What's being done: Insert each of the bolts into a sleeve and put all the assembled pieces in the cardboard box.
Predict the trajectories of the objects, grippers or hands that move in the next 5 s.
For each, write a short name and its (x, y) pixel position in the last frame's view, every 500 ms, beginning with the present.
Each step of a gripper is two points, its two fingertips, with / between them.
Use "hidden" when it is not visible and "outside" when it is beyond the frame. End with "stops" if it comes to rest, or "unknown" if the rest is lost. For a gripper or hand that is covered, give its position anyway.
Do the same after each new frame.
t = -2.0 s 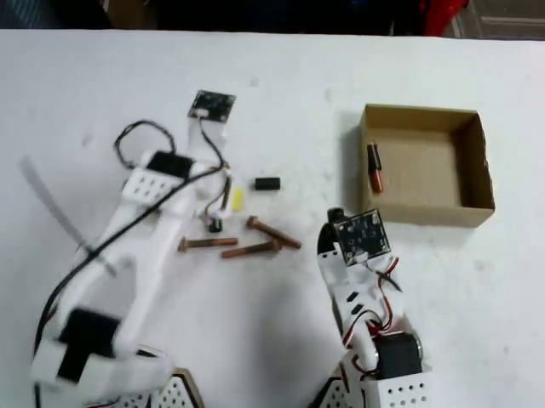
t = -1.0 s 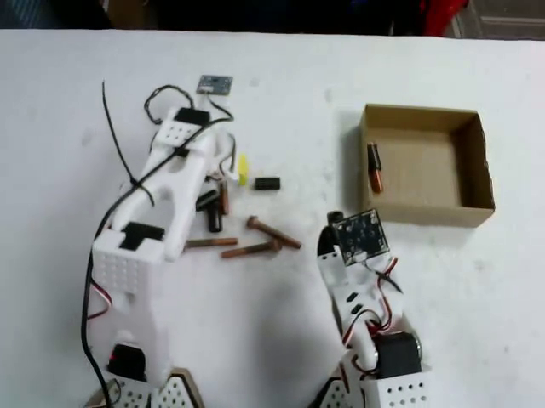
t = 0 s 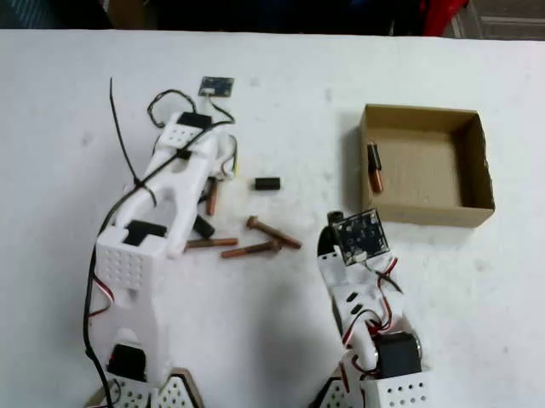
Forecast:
copper-coloured bolt: (214, 186) (218, 175) (210, 169) (193, 175) (180, 182) (177, 184) (192, 180) (206, 176) (220, 173) (220, 179) (222, 189)
black sleeve: (336, 222) (335, 223) (315, 228) (285, 230) (257, 228) (240, 226) (239, 221) stops
left gripper: (209, 175)/(221, 177) (214, 162)/(226, 165) (205, 154)/(218, 156) (187, 160)/(202, 162) (170, 171)/(186, 172) (167, 174)/(183, 176) (183, 168)/(200, 170) (198, 163)/(216, 165) (213, 159)/(232, 160) (213, 165)/(232, 165) (213, 174)/(234, 174)
right gripper: (328, 227)/(344, 221) (327, 228)/(343, 222) (306, 233)/(322, 225) (276, 236)/(293, 225) (248, 234)/(266, 222) (230, 231)/(249, 218) (228, 226)/(248, 213) (228, 225)/(246, 211) stops

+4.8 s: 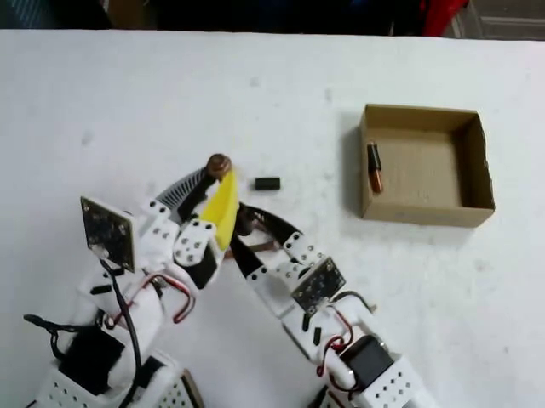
copper-coloured bolt: (221, 184) (224, 196) (229, 213) (233, 212) (235, 211) (238, 218) (244, 227) (261, 219) (291, 213) (317, 219) (349, 202)
black sleeve: (242, 219) (242, 221) (238, 226) (240, 224) (241, 222) (240, 222) (243, 223) (260, 214) (290, 209) (316, 214) (348, 195)
left gripper: (212, 169)/(232, 170) (215, 182)/(235, 181) (217, 203)/(237, 202) (220, 200)/(246, 202) (221, 197)/(259, 204) (211, 189)/(258, 198) (170, 178)/(208, 181) (125, 191)/(141, 192) (111, 208)/(116, 209) (125, 223)/(131, 225) (141, 249)/(148, 250)
right gripper: (231, 224)/(247, 207) (231, 225)/(248, 210) (228, 230)/(249, 215) (230, 228)/(250, 214) (230, 227)/(250, 213) (230, 227)/(250, 213) (232, 225)/(251, 212) (249, 214)/(267, 203) (279, 207)/(298, 198) (304, 212)/(325, 203) (338, 194)/(358, 187)

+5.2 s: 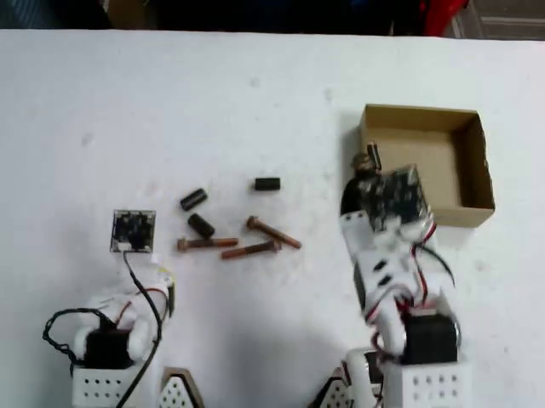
copper-coloured bolt: (365, 187) (383, 166) (396, 152) (390, 164) (387, 166) (387, 166) hidden (387, 166) stops
black sleeve: (364, 179) (382, 158) (397, 140) hidden (386, 156) (386, 156) hidden (386, 156) stops
left gripper: (146, 260)/(154, 262) (147, 262)/(155, 264) (148, 264)/(156, 266) (148, 264)/(156, 266) (148, 264)/(156, 266) (147, 264)/(154, 266) (142, 264)/(150, 266) (125, 266)/(132, 266) (117, 268)/(125, 266) (112, 268)/(120, 267) (112, 269)/(119, 267)
right gripper: (354, 179)/(374, 174) (373, 159)/(391, 155) (387, 145)/(404, 143) (381, 156)/(400, 154) (379, 154)/(403, 151) (365, 143)/(390, 139) (326, 132)/(352, 124) (263, 177)/(285, 163) (226, 197)/(245, 181) (196, 210)/(213, 193) (185, 221)/(202, 203)

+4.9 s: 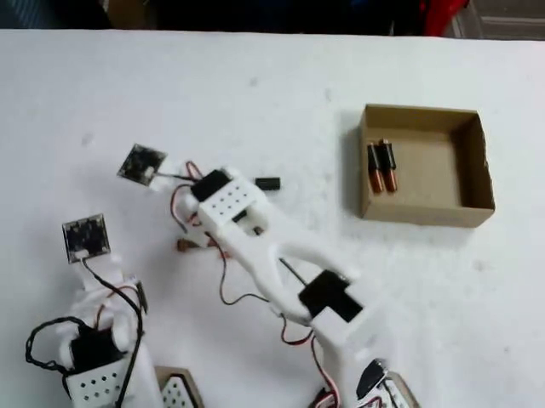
black sleeve: hidden hidden hidden hidden hidden hidden hidden (335, 194) (347, 209) (358, 223) (366, 230)
left gripper: (112, 269)/(119, 267) (112, 269)/(119, 267) (112, 269)/(119, 267) (112, 269)/(119, 267) (112, 269)/(119, 267) (112, 269)/(119, 267) (112, 268)/(119, 267) (113, 267)/(121, 265) (123, 263)/(130, 263) (132, 259)/(139, 260) (134, 248)/(142, 249)
right gripper: (184, 219)/(201, 201) (188, 228)/(204, 210) (191, 231)/(205, 216) (194, 230)/(205, 219) (198, 194)/(209, 184) (244, 147)/(258, 137) (311, 144)/(331, 135) (324, 198)/(345, 190) (336, 212)/(356, 205) (347, 225)/(366, 220) (355, 230)/(374, 227)

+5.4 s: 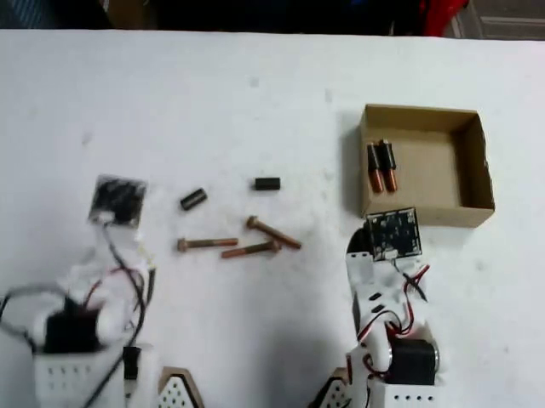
copper-coloured bolt: (207, 244) (207, 244) (207, 244) (207, 244) (210, 235) (214, 225) (213, 222) (213, 223) (207, 225) (199, 229) (191, 241)
left gripper: (131, 235)/(140, 236) (171, 225)/(179, 228) (182, 230)/(190, 233) (199, 235)/(208, 239) (198, 230)/(218, 228) (197, 224)/(228, 217) (195, 223)/(229, 206) (195, 223)/(229, 205) (191, 223)/(216, 209) (187, 221)/(200, 214) (183, 228)/(195, 226)

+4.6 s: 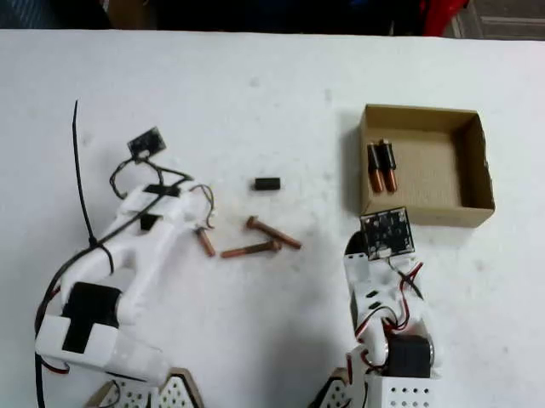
black sleeve: (367, 235) (367, 235) (333, 238) (306, 231) (291, 225) (284, 218) (277, 211) (274, 206) (267, 210) stops
copper-coloured bolt: (198, 229) (189, 244) (178, 256) (177, 218) (191, 193) (217, 177) (242, 160) (253, 159) (252, 159) (252, 160) (253, 163)
left gripper: (186, 221)/(197, 215) (182, 230)/(194, 229) (175, 242)/(187, 245) (172, 206)/(186, 210) (186, 181)/(202, 184) (212, 163)/(230, 166) (237, 145)/(257, 148) (248, 143)/(269, 145) (248, 142)/(269, 144) (248, 143)/(269, 143) (249, 147)/(270, 147)
right gripper: (357, 233)/(376, 230) (357, 233)/(376, 230) (324, 240)/(341, 233) (295, 233)/(314, 224) (280, 226)/(299, 216) (273, 218)/(292, 208) (267, 210)/(286, 200) (264, 205)/(284, 194) (257, 209)/(276, 197) stops

